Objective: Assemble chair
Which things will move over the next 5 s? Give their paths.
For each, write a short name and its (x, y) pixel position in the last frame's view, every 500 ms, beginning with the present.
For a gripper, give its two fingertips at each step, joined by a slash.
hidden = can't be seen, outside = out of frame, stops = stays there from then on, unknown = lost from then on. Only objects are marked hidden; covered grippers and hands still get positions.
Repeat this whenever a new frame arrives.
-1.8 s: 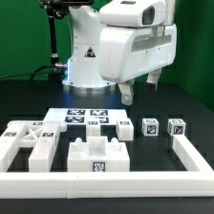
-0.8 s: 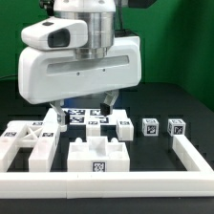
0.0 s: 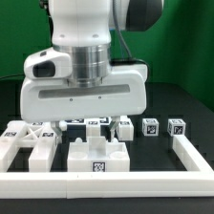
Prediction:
white chair seat: (98, 156) (103, 156) (108, 155) (112, 154) (124, 156) (150, 160) (163, 164) stops
gripper: (65, 144)/(102, 141) (67, 153)/(95, 150) (78, 152)/(84, 151) (80, 152)/(82, 152) (102, 154)/(103, 154) (129, 156)/(131, 156) (131, 163)/(133, 163) (125, 163)/(139, 163) (112, 163)/(151, 162) (109, 156)/(149, 155) (108, 117)/(146, 116)

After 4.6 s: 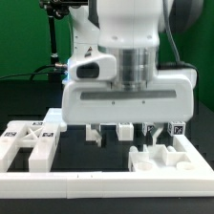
white chair leg: (125, 129) (125, 129) (125, 129) (125, 129) (125, 129) (125, 129) (126, 129) (132, 116) (140, 95) (157, 93) (173, 91)
gripper: (106, 146)/(146, 145) (108, 118)/(145, 117) (112, 111)/(146, 111) (113, 115)/(145, 116) (115, 120)/(147, 121) (115, 127)/(145, 127) (123, 127)/(137, 127) (125, 123)/(138, 123) (138, 92)/(152, 92) (154, 86)/(170, 85) (167, 76)/(185, 75)

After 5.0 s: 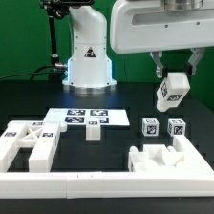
white chair leg: (173, 91) (194, 102) (193, 115) (189, 130) (189, 138) (188, 145) (187, 147) stops
gripper: (167, 76)/(185, 75) (184, 81)/(203, 79) (180, 92)/(198, 90) (178, 112)/(195, 110) (180, 117)/(197, 114) (178, 124)/(196, 122) (178, 127)/(195, 125) (167, 128)/(206, 123) (171, 130)/(210, 124) (169, 133)/(209, 127) (174, 136)/outside

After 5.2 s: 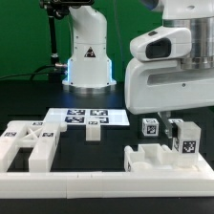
white chair leg: (186, 148) (190, 148) (191, 149) (190, 149) (190, 149) (190, 149) (192, 150) (190, 150) (188, 150) stops
gripper: (177, 135)/outside (182, 135)/(203, 136) (181, 133)/(196, 138) (177, 132)/(203, 139) (174, 137)/outside (173, 143)/(210, 137) (181, 141)/(201, 140) (181, 139)/(196, 143) (173, 138)/(202, 144) (168, 140)/(212, 139) (167, 145)/(204, 139)

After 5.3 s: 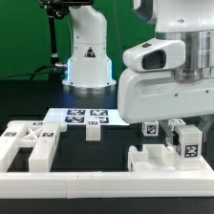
white chair leg: (188, 151) (189, 151) (189, 151) (189, 151) (190, 151) (190, 151) (190, 151) (189, 151) (185, 150) (183, 151) (183, 151)
gripper: (177, 143)/(195, 141) (180, 142)/(199, 144) (191, 140)/(201, 146) (179, 140)/(205, 149) (169, 142)/(212, 146) (176, 144)/(208, 144) (181, 144)/(200, 146) (190, 141)/(198, 147) (189, 141)/(192, 148) (181, 123)/(191, 134) (178, 116)/(189, 126)

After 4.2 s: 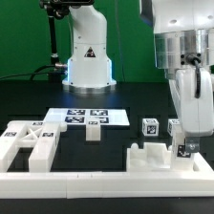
gripper: (189, 141)/(192, 149) (177, 115)/(188, 124) (173, 115)/(187, 124) (145, 100)/(173, 105) (134, 106)/(171, 109) (106, 121)/(142, 123) (94, 124)/(130, 125) (85, 117)/(119, 118) (81, 117)/(113, 120) (79, 122)/(110, 125) (79, 127)/(108, 131)

